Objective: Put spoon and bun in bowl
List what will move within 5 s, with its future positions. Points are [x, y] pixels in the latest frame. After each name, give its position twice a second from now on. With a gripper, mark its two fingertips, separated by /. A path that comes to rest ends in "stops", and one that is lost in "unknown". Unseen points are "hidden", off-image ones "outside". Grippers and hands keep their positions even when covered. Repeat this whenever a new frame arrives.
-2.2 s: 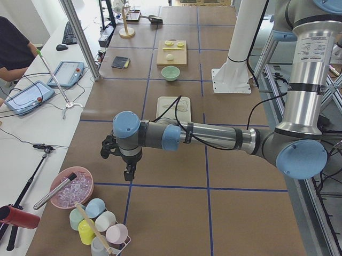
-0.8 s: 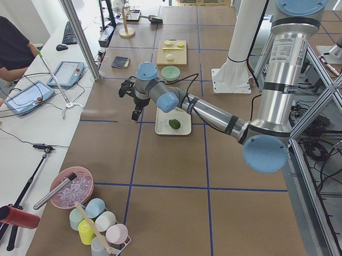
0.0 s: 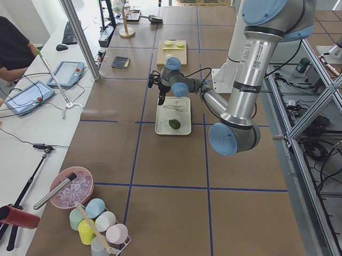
white spoon: [176, 107] [176, 107] [176, 107] [176, 107] [175, 103] [175, 97] [174, 90] [169, 79] [167, 73] stops
left gripper (near arm): [160, 105]/[161, 104] [164, 107]/[166, 106] [167, 108]/[169, 106] [168, 107]/[169, 106] [168, 104]/[169, 102] [168, 98]/[169, 96] [167, 91]/[168, 90] [164, 80]/[165, 78] [162, 73]/[164, 72] stops
right gripper (far arm): [159, 7]/[160, 6] [159, 9]/[160, 8] [159, 11]/[160, 10] [159, 13]/[160, 12] [159, 17]/[160, 16] [159, 23]/[160, 22] [159, 29]/[160, 28] [163, 41]/[164, 39] [166, 49]/[167, 48] [167, 56]/[168, 53] [167, 57]/[168, 55]

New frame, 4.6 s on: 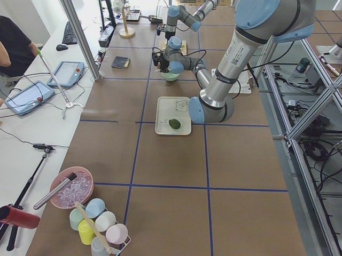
left gripper (near arm): [163, 73]/[165, 71] [165, 73]/[166, 72] [163, 73]/[164, 72] [159, 73]/[161, 72] [152, 79]/[154, 78] [143, 95]/[145, 93] [134, 110]/[136, 109] [127, 126]/[129, 124] [123, 142]/[125, 140] [119, 159]/[121, 157] [120, 179]/[123, 177]
right gripper (far arm): [167, 57]/[168, 54] [167, 57]/[168, 55] [167, 59]/[169, 57] [169, 62]/[170, 60] [168, 63]/[170, 61] [166, 62]/[167, 61] [164, 62]/[165, 60] [163, 60]/[164, 59] [163, 58]/[164, 57] [163, 55]/[164, 53] [157, 37]/[158, 36]

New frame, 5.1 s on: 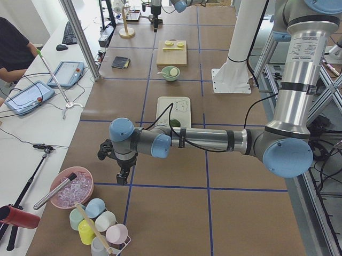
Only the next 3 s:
left gripper (near arm): [121, 185]/[123, 183] [125, 185]/[128, 183] [129, 186]/[131, 184] [132, 186]/[135, 184] [136, 187]/[138, 184] stops
right gripper (far arm): [155, 32]/[156, 31] [156, 19]/[157, 18] outside outside outside outside outside

